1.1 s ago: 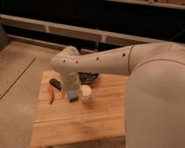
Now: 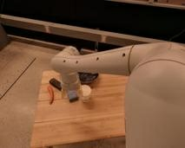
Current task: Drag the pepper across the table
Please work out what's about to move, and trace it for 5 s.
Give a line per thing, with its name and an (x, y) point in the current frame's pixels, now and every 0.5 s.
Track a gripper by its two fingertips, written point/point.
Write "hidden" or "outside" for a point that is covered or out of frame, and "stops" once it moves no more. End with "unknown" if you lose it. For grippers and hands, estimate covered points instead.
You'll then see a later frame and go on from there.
robot's right gripper: (64, 97)/(82, 95) (64, 97)/(82, 95) (64, 97)/(82, 95) (58, 89)/(76, 85) (50, 85)/(68, 80) (46, 90)/(63, 83) (43, 91)/(59, 84) (43, 88)/(58, 81) (43, 89)/(58, 82) (39, 99)/(54, 92) (42, 97)/(56, 92)

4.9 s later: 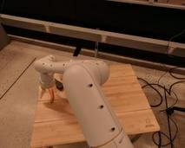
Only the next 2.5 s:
red chili pepper: (51, 95) (50, 95) (47, 96) (42, 95) (34, 94) (34, 94)
robot's right gripper: (41, 98)/(55, 92) (45, 97)/(54, 93) (47, 95)/(48, 95) (38, 94)/(39, 93) (32, 95)/(36, 92) (28, 97)/(40, 90)

